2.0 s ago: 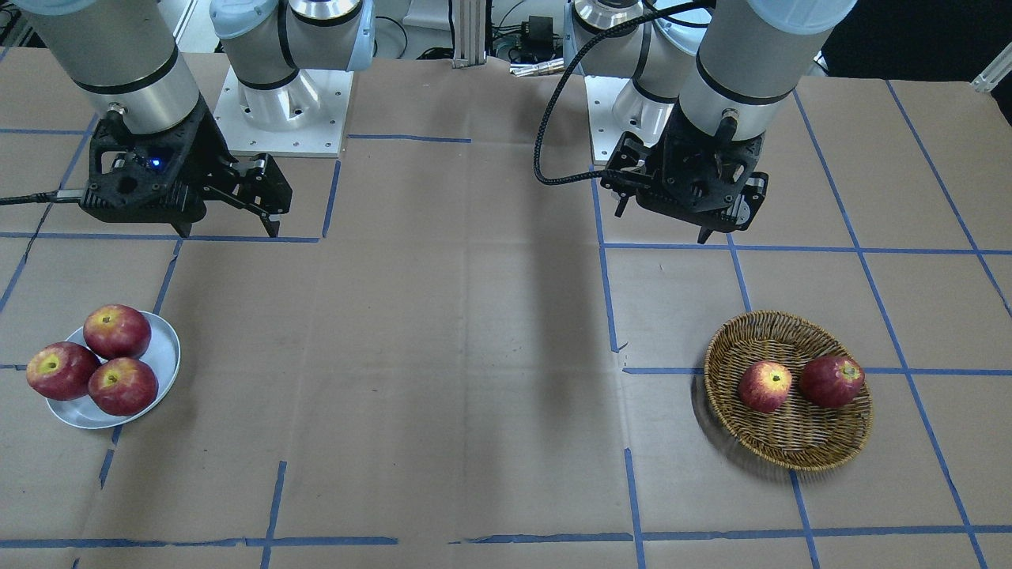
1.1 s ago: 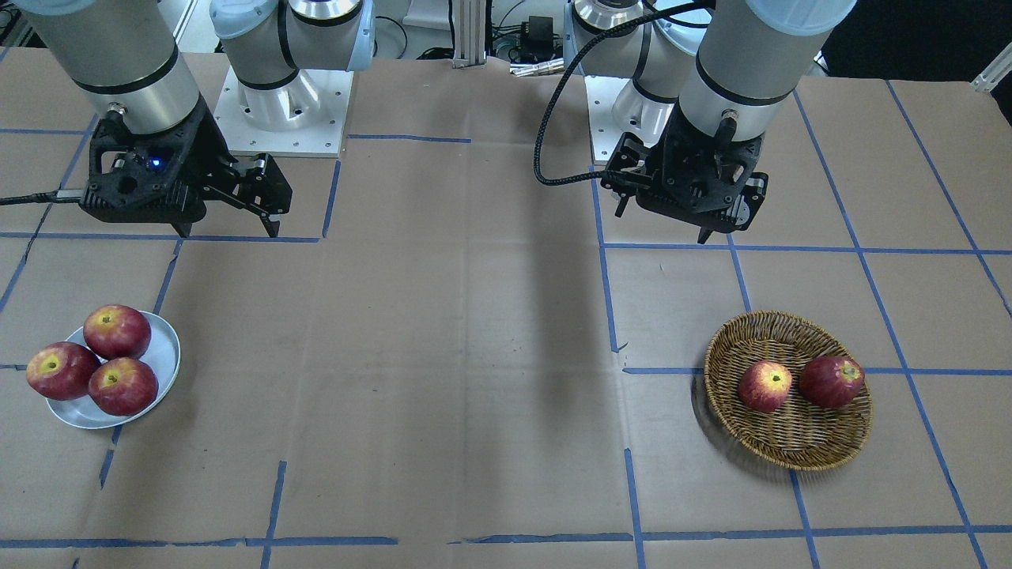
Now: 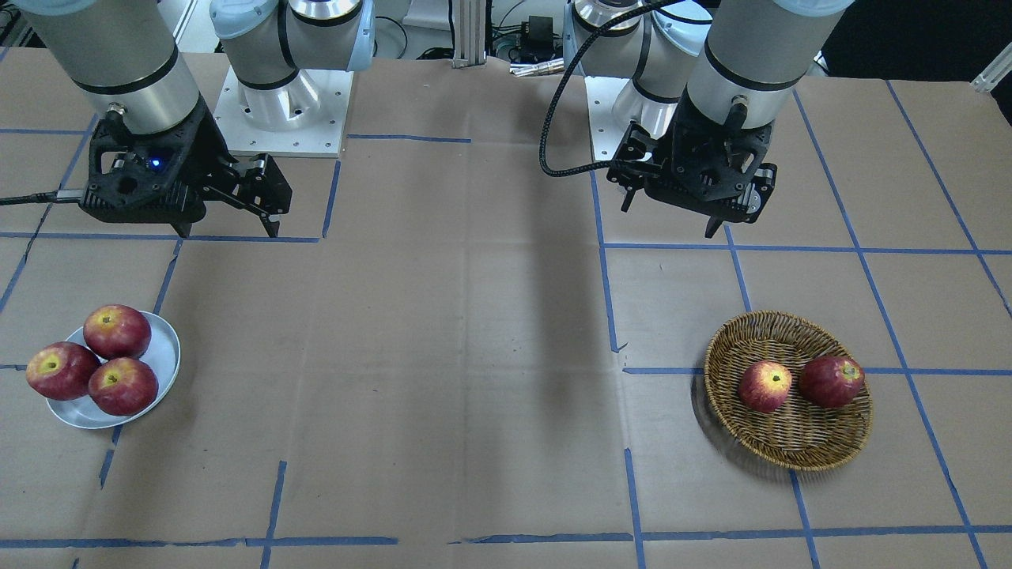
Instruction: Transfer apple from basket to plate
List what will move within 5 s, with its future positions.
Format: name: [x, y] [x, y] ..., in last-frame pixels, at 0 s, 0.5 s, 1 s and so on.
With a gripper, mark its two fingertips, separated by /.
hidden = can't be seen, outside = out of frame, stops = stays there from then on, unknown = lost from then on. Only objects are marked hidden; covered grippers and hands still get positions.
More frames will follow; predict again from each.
red-yellow apple: [765, 386] [765, 386] [765, 386] [765, 386] [765, 386] [765, 386] [766, 386] [726, 388] [634, 379] [543, 370] [489, 370]
robot's left gripper: [704, 231]/[629, 208] [722, 267]/[648, 244] [778, 352]/[712, 326] [793, 362]/[734, 339] [797, 404]/[740, 376] [792, 402]/[739, 375] [780, 393]/[741, 374] [776, 393]/[744, 377] [679, 385]/[646, 369] [556, 366]/[527, 349] [494, 376]/[468, 360]

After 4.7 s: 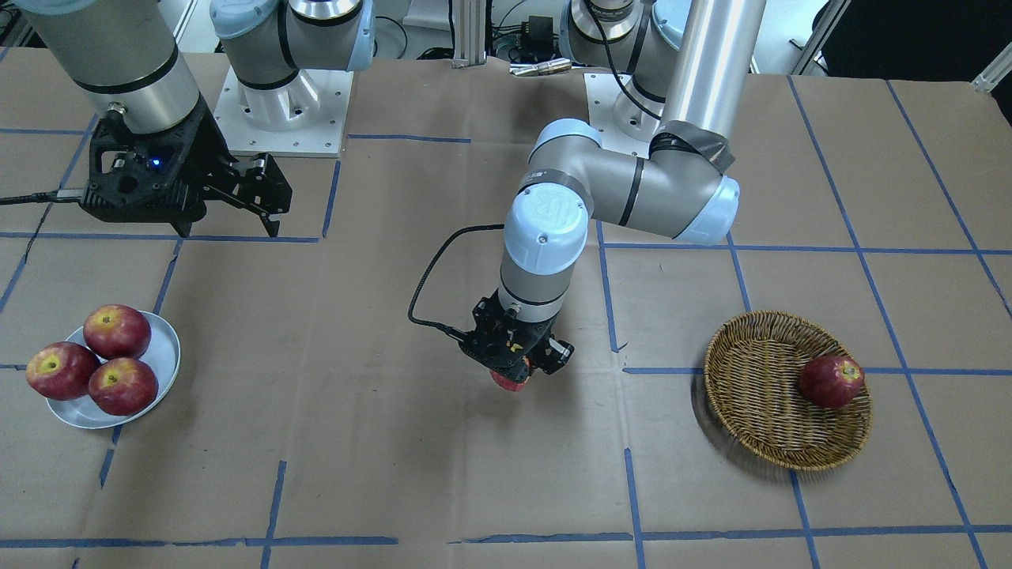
red-yellow apple: [511, 367] [477, 371] [463, 373] stops
robot's left gripper: [531, 369]/[503, 353] [482, 377]/[456, 361] [477, 376]/[452, 359] [494, 380]/[444, 351] [610, 326]/[542, 303] [725, 259]/[649, 246] stops
robot's right gripper: [273, 231]/[193, 231] [273, 231]/[193, 231] [273, 231]/[193, 231] [273, 231]/[193, 231] [272, 233]/[191, 233] [273, 242]/[190, 240] [385, 289]/[305, 287] [480, 343]/[409, 340] [504, 373]/[441, 372] [493, 374]/[435, 373] [489, 373]/[436, 372]

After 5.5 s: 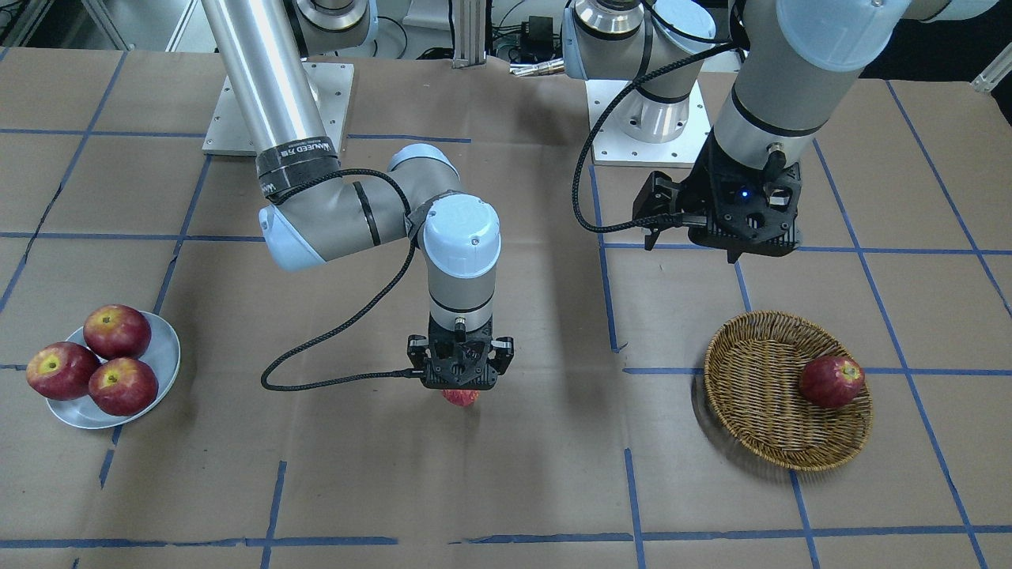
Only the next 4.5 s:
red-yellow apple: [460, 379] [319, 372] [178, 364] [37, 357] [38, 352] [58, 348] [78, 344] stops
robot's right gripper: [478, 380]/[442, 379] [435, 381]/[395, 379] [248, 373]/[203, 371] [69, 357]/[22, 357] [66, 349]/[23, 351] [92, 346]/[52, 349] [103, 348]/[53, 351] [92, 354]/[20, 359] [95, 334]/[11, 342] [215, 269]/[132, 268]

